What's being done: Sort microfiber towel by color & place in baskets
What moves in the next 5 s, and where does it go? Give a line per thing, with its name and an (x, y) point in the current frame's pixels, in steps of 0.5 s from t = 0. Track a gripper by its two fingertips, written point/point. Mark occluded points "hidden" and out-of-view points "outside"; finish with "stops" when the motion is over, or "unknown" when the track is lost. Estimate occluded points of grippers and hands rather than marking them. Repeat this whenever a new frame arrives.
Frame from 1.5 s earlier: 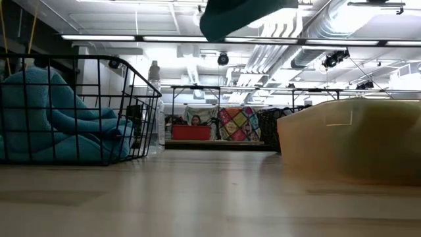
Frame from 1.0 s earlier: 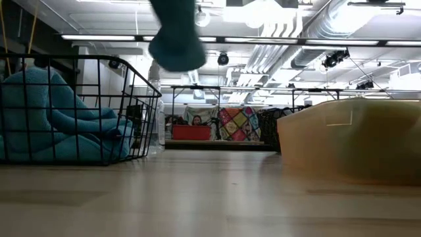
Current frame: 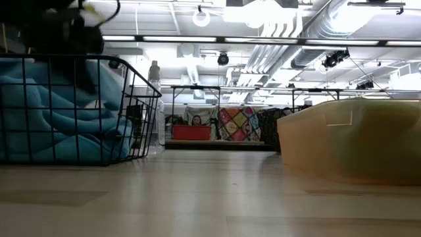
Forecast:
teal microfiber towel: (62, 89) (58, 82) (53, 74) (54, 66) (56, 60) (51, 61) (54, 63) (57, 65) (58, 74) (56, 95) (54, 116)
robot's left gripper: (96, 96)/(96, 96) (61, 113)/(55, 99) (70, 45)/(52, 18) (77, 86)/(56, 81) (77, 64)/(56, 65) (76, 62)/(57, 56) (84, 52)/(70, 38) (83, 48)/(67, 31) (95, 54)/(66, 31) (99, 39)/(68, 12) (132, 24)/outside
robot's right gripper: outside outside outside/(351, 16) outside/(343, 8) outside outside outside outside outside outside outside

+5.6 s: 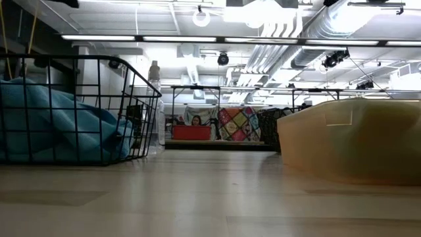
green microfiber towel: hidden hidden hidden hidden (18, 118) (80, 50) (235, 37) (334, 46) (371, 64) (379, 80) (376, 83)
robot's left gripper: (74, 6)/outside outside outside outside outside outside outside outside outside (376, 74)/(377, 73) (363, 65)/(386, 40)
robot's right gripper: outside/(327, 6) outside outside/(331, 0) outside outside/(329, 1) outside outside outside outside outside outside

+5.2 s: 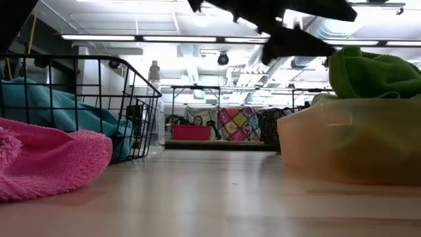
green microfiber towel: hidden hidden hidden hidden hidden (388, 65) (380, 59) (372, 53) (374, 58) (382, 80) (382, 84)
robot's left gripper: (339, 54)/(362, 22) (229, 21)/outside outside outside outside outside outside outside stops
robot's right gripper: outside outside outside outside outside outside outside outside outside outside (358, 83)/(358, 83)

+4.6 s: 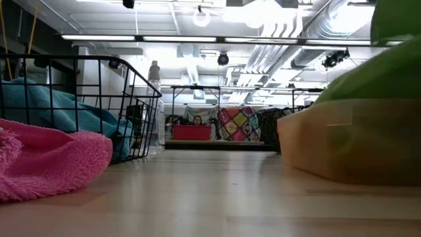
green microfiber towel: (383, 79) (382, 86) (382, 91) (382, 93) (382, 93) (379, 100) (378, 103) (378, 99) stops
robot's left gripper: outside outside outside outside outside outside outside outside (110, 81)/(122, 76) (68, 128)/(84, 129) (70, 146)/(85, 148)
robot's right gripper: outside (362, 96)/(362, 96) (385, 142)/(387, 143) (375, 45)/(392, 62) outside (384, 89)/(412, 95) (374, 143)/(400, 147) (356, 45)/(374, 57) (318, 27)/(337, 40) (314, 31)/(334, 42) (314, 31)/(333, 42)

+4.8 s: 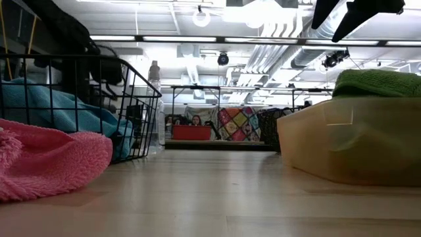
pink microfiber towel: hidden hidden (135, 41) (160, 28) (192, 12) (216, 4) (215, 5) (217, 4) (221, 2) (257, 34) (299, 79)
robot's left gripper: (71, 138)/(87, 140) (89, 135)/(90, 135) (121, 52)/(121, 52) outside outside outside outside outside outside (173, 24)/(175, 9) (163, 25)/(163, 3)
robot's right gripper: (314, 31)/(333, 42) (313, 30)/(332, 42) outside/(289, 16) outside outside outside outside outside outside (261, 16)/(261, 16) (303, 60)/(303, 60)

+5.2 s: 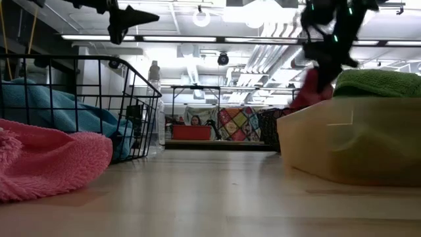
fluffy pink towel: (49, 161) (49, 161) (49, 161) (49, 161) (49, 161) (46, 161) (124, 75) (197, 18) (217, 33) (226, 41) (269, 61)
pink microfiber towel: (310, 95) (314, 103) hidden hidden hidden hidden hidden hidden hidden hidden hidden
robot's left gripper: (160, 18)/outside (161, 16)/outside (159, 1)/outside outside outside outside outside (203, 4)/(203, 4) (220, 21)/(220, 21) (224, 21)/(225, 19) (189, 17)/(193, 14)
robot's right gripper: (318, 90)/(318, 90) (319, 98)/(329, 100) (308, 67)/(327, 77) (303, 58)/(322, 71) (307, 60)/(325, 71) (308, 62)/(325, 72) (288, 35)/(299, 57) outside outside/(227, 24) (220, 14)/(222, 20) (272, 49)/(272, 49)

